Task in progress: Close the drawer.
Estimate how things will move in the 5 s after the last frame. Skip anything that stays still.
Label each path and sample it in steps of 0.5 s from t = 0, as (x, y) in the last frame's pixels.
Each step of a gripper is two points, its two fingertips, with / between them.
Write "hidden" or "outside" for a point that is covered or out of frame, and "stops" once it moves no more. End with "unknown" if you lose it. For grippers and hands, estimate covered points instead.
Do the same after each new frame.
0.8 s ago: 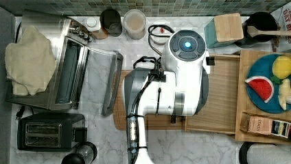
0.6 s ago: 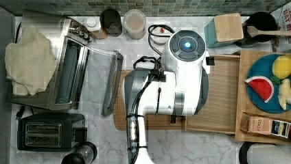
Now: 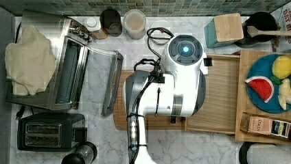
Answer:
wooden drawer with black handle: (211, 92) (211, 92) (211, 92) (211, 92) (211, 92) (212, 92) (221, 93) (236, 94) (252, 95) (258, 95) (258, 95)
gripper: (171, 78)/(168, 75) (162, 79)/(158, 77) (153, 80)/(149, 79) (157, 84)/(153, 84) (163, 85)/(160, 84) (172, 89)/(169, 88) (182, 90)/(179, 90) (198, 91)/(194, 91) (221, 93)/(217, 93) stops

